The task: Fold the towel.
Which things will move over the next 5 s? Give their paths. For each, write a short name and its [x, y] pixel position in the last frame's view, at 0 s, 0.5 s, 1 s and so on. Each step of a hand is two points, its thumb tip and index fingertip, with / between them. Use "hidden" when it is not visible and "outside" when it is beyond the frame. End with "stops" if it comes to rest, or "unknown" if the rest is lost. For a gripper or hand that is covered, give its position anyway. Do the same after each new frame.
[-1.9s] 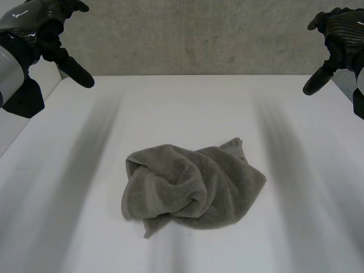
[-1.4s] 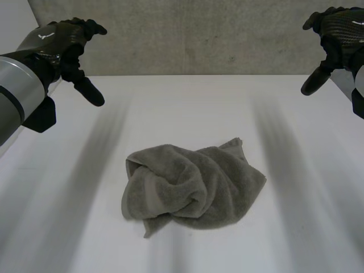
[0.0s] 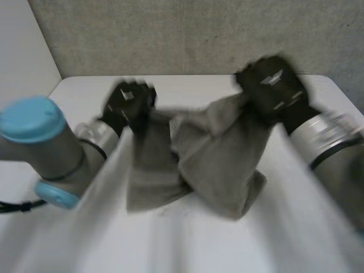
gray towel: [198, 156] [207, 160] [212, 162] [211, 160] [212, 158] [215, 158] [219, 164] [224, 170] stops
left robot hand: [141, 130]/[153, 97] [151, 137]/[162, 114] [157, 146]/[170, 115] [152, 156]/[168, 105] [141, 165]/[153, 119] [134, 168]/[143, 129] [131, 164]/[140, 134] [128, 159]/[137, 138] [129, 162]/[138, 139] [129, 169]/[141, 132] [129, 171]/[142, 134]
right robot hand: [253, 111]/[239, 85] [277, 131]/[258, 100] [286, 130]/[269, 88] [275, 109]/[264, 63] [269, 107]/[258, 79] [271, 117]/[257, 95] [284, 144]/[263, 114] [297, 170]/[270, 132] [267, 205]/[242, 168] [288, 209]/[270, 174] [293, 195]/[280, 161]

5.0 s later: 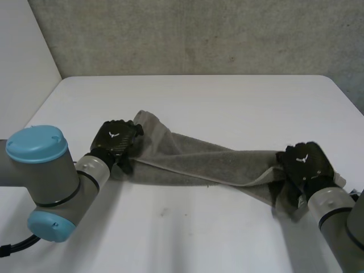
gray towel: [225, 170] [230, 168] [236, 163] [205, 119] [192, 109] [198, 134] [198, 134] [197, 132] [196, 129] [204, 129] [214, 147]
left robot hand: [129, 171]/[142, 134] [131, 176]/[142, 139] [126, 158]/[135, 139] [109, 115]/[117, 99] [102, 115]/[111, 101] [108, 155]/[119, 139] [107, 155]/[118, 139] [108, 156]/[119, 139] [107, 161]/[118, 143] [87, 152]/[99, 133] [69, 139]/[84, 118]
right robot hand: [293, 195]/[280, 161] [321, 169]/[308, 139] [325, 159]/[309, 134] [299, 120]/[284, 99] [281, 125]/[267, 109] [279, 176]/[270, 156] [283, 183]/[276, 157] [290, 170]/[282, 149] [307, 161]/[299, 141] [336, 144]/[326, 124] [363, 126]/[350, 106]

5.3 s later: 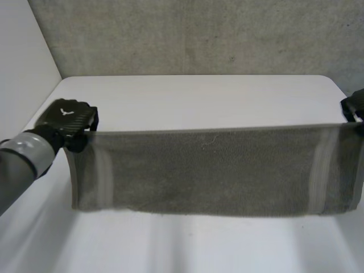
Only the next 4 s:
gray towel: [215, 171] [209, 43] [203, 116] [205, 158] [209, 160] [210, 152] [209, 155] [218, 156] [262, 161]
left robot hand: [78, 150]/[93, 130] outside [75, 185]/[89, 167] [80, 176]/[95, 157] [96, 153]/[108, 135] [110, 131]/[120, 109] [107, 139]/[120, 88] [109, 160]/[118, 105] [109, 163]/[118, 107]
right robot hand: [362, 134]/[350, 120] outside [351, 177]/[325, 149] [345, 165]/[321, 141] [328, 147]/[310, 128] [312, 136]/[300, 113] [320, 153]/[306, 110] [316, 187]/[305, 163] outside

